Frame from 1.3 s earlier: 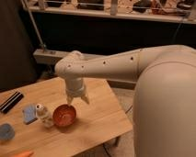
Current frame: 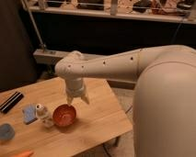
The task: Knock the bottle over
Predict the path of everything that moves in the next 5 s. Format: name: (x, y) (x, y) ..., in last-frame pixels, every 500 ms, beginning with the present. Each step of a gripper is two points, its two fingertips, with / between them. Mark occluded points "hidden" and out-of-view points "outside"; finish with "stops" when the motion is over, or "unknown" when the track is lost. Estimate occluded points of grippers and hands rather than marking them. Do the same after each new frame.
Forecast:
white plastic bottle: (44, 116) (44, 116) (44, 116) (44, 116) (44, 116) (44, 116) (44, 116) (42, 111) (36, 107) (35, 102) (34, 98)
robot's right gripper: (68, 104)/(87, 101) (68, 104)/(87, 101) (68, 104)/(87, 101) (60, 108)/(80, 102) (51, 120)/(67, 111) (46, 128)/(48, 127) (45, 126)/(46, 125) (29, 109)/(31, 108) (36, 102)/(38, 101) (54, 101)/(57, 100) (53, 101)/(57, 100)

